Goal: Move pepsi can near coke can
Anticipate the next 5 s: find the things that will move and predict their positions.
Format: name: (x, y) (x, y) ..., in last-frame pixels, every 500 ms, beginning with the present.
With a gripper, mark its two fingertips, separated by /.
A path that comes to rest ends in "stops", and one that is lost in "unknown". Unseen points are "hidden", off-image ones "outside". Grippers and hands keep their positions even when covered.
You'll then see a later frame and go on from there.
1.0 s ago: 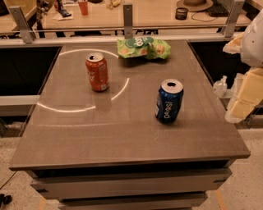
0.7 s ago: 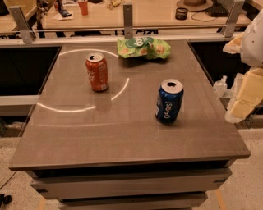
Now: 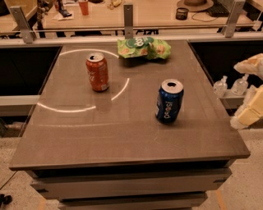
robot gripper: (234, 124)/(236, 67) (239, 128)/(242, 68) (238, 137)/(238, 76) (225, 143)/(228, 83) (216, 141)/(224, 84) (210, 139)/(220, 85) (203, 139)/(210, 85) (190, 135)/(194, 81) (177, 131)/(181, 80) (169, 127)/(175, 82) (162, 123)/(168, 85)

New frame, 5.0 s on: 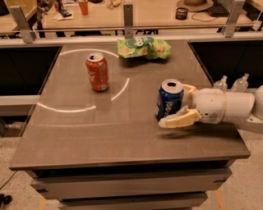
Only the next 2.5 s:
blue pepsi can: (169, 101) (167, 96) (165, 91) (151, 89) (137, 87) (125, 81)
robot gripper: (162, 123)/(168, 85) (157, 114)/(164, 84) (152, 105)/(159, 83) (138, 102)/(145, 81) (125, 100)/(131, 80) (113, 94)/(119, 75)

